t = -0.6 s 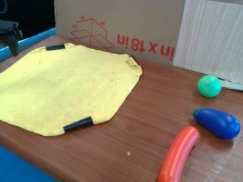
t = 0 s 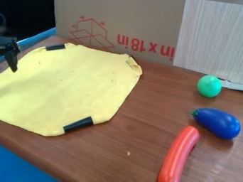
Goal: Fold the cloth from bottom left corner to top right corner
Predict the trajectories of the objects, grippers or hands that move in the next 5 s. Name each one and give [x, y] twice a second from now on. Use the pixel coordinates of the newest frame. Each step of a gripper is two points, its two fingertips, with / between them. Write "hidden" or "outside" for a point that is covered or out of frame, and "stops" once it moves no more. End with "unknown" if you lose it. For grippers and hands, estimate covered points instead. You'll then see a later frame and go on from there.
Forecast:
yellow cloth with black taped corners: [62, 86] [62, 86] [62, 86] [62, 86] [60, 86] [59, 87] [64, 87] [73, 85] [80, 81] [85, 79] [88, 77]
black robot gripper: [0, 77]/[14, 72] outside outside outside outside outside [0, 73]/[2, 71] [42, 56]/[48, 54] [75, 51]/[80, 50] [90, 52]/[97, 50] [97, 55]/[106, 52]

